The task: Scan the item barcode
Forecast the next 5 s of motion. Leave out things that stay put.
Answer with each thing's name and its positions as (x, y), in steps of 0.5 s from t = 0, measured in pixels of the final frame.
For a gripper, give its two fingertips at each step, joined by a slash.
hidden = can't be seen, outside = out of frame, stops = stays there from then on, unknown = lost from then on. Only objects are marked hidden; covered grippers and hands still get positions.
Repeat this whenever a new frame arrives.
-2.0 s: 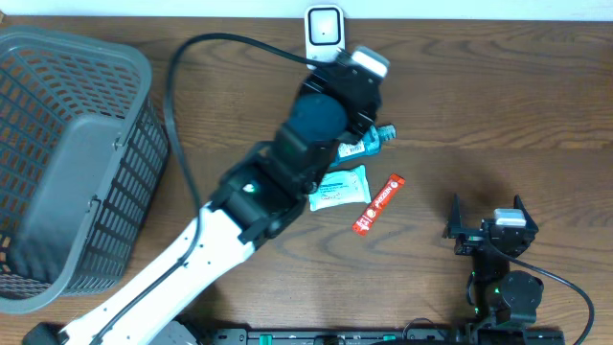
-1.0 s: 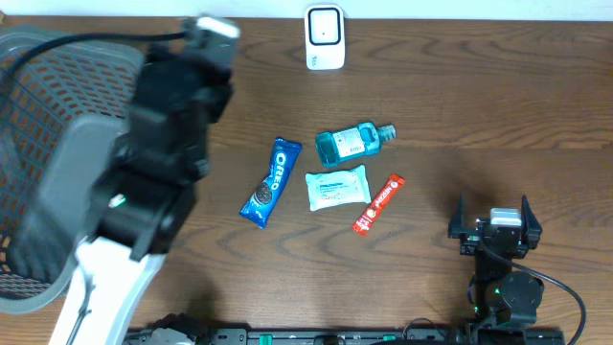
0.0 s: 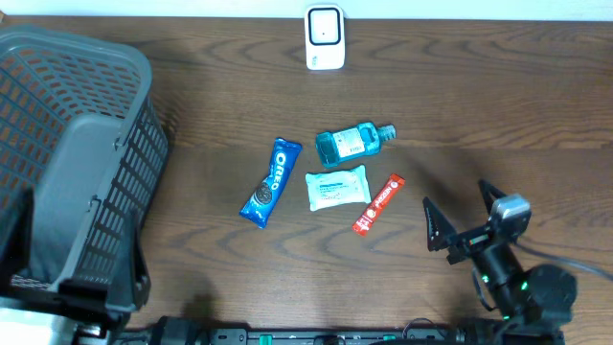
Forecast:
pale green wipes packet: (338, 188) (338, 188) (338, 188) (338, 188) (338, 188) (338, 188) (338, 188) (338, 189) (337, 191) (324, 196) (351, 211)
robot's left gripper: (38, 189)/(135, 207) (65, 223)/(165, 234) (41, 259)/(163, 282) (36, 334)/outside outside (34, 263)/(129, 253) (85, 217)/(156, 208) (122, 204)/(184, 203) (155, 201)/(210, 205) (166, 206)/(216, 209) (171, 215)/(219, 217)
robot's right gripper: (427, 198)/(475, 181) (403, 188)/(435, 185) (385, 196)/(424, 201) (353, 186)/(397, 185) (344, 177)/(388, 172) (335, 180)/(376, 175) (331, 184)/(367, 183) (330, 182)/(365, 183) (329, 179)/(358, 180) (342, 196)/(342, 196) (376, 212)/(376, 212)

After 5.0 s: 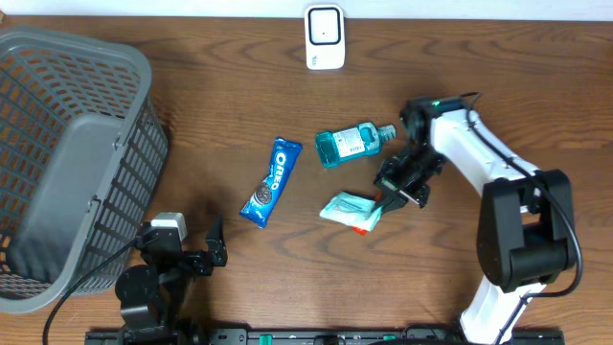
pale green wipes packet: (351, 211) (356, 207) (366, 176) (370, 178) (373, 179) (375, 180) (375, 180) (375, 180) (375, 180) (375, 180) hidden
robot's left gripper: (171, 215)/(219, 217) (171, 215)/(219, 217) (173, 217)/(220, 218) (174, 219)/(221, 220) (167, 205)/(217, 208) (178, 220)/(224, 222) (192, 220)/(237, 227) (200, 221)/(244, 231) (191, 212)/(238, 222) (158, 199)/(210, 198) (157, 196)/(208, 195)
robot's right gripper: (376, 212)/(376, 212) (378, 215)/(378, 215) (387, 179)/(387, 179) (384, 154)/(416, 167) (362, 148)/(405, 141) (338, 171)/(376, 146) (354, 184)/(385, 155) (354, 192)/(383, 160) (355, 193)/(384, 160) (353, 189)/(380, 154) (365, 194)/(382, 166)

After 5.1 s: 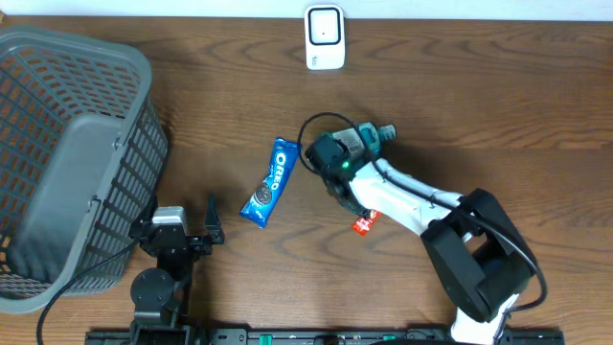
pale green wipes packet: hidden (375, 180) (359, 189) (328, 182) (325, 175) (331, 153) (337, 109) (326, 35) (314, 6) (310, 4) hidden
red Nescafe sachet: (378, 204) (378, 204) (377, 220) stops
robot's right gripper: (365, 198)/(382, 170) (373, 183)/(375, 180) (353, 191)/(354, 190) (326, 180)/(326, 180) (324, 174)/(324, 174) (325, 175)/(325, 175) (340, 112)/(340, 112) (333, 50)/(333, 50) (321, 15)/(321, 15) (315, 19)/(315, 19) (376, 37)/(376, 37)

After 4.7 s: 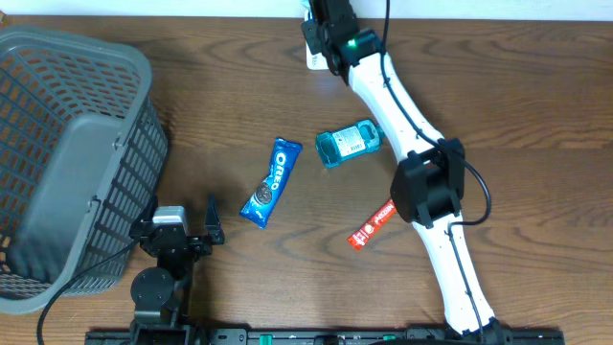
pale green wipes packet: (310, 3) hidden hidden hidden hidden (594, 148) stops
robot's right gripper: (324, 19)/(324, 19) (457, 49)/(457, 49) (588, 90)/(589, 90) (602, 132)/outside (551, 101)/(601, 116) (437, 78)/(468, 116) (381, 105)/(396, 143) (378, 101)/(391, 133) (373, 115)/(383, 137) (373, 113)/(379, 120) (369, 84)/(395, 99)

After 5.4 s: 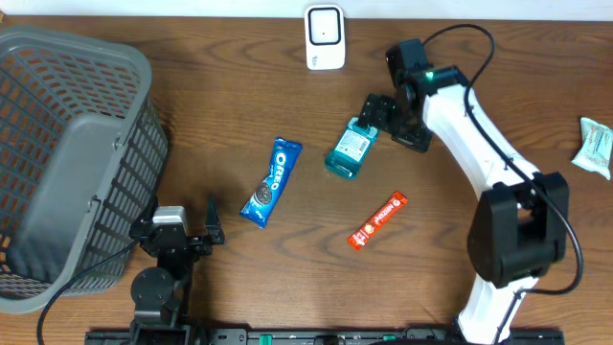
teal mouthwash bottle: (353, 145) (353, 145) (353, 145) (356, 147) (360, 135) (350, 121) (327, 104) (306, 98) (287, 93) (259, 94) (214, 95)
robot's right gripper: (363, 124)/(404, 142) (343, 119)/(383, 137) (343, 124)/(378, 143) (355, 125)/(374, 134) (355, 108)/(377, 116) (341, 95)/(365, 100) (312, 89)/(337, 90) (289, 85)/(314, 82) (271, 77)/(297, 74) (243, 76)/(268, 72) (238, 85)/(257, 82)

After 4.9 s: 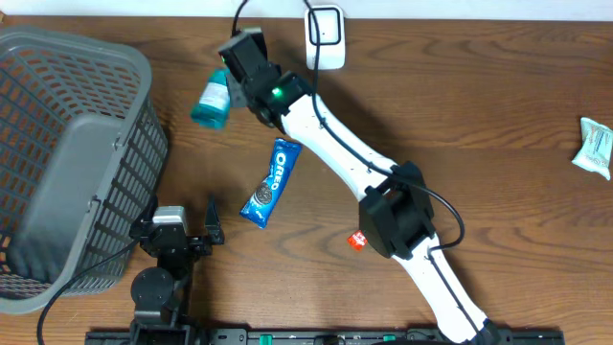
teal mouthwash bottle: (216, 95) (209, 94) (205, 93) (205, 93) (203, 92) (204, 91) (204, 91) (204, 91) (204, 91) (204, 91) hidden
robot's left gripper: (157, 197)/(209, 195) (157, 197)/(209, 195) (157, 197)/(209, 195) (157, 197)/(209, 195) (157, 197)/(209, 195) (158, 197)/(209, 195) (157, 196)/(209, 196) (175, 198)/(223, 199) (214, 158)/(256, 162) (227, 133)/(229, 133) (207, 85)/(208, 85)
robot's right gripper: (242, 81)/(252, 79) (222, 93)/(264, 85) (196, 54)/(235, 51) (205, 51)/(205, 51) (197, 86)/(197, 86) (227, 98)/(227, 98) (282, 93)/(282, 93) (322, 61)/(322, 61) (355, 101)/(355, 101) (365, 85)/(365, 85) (358, 115)/(358, 115)

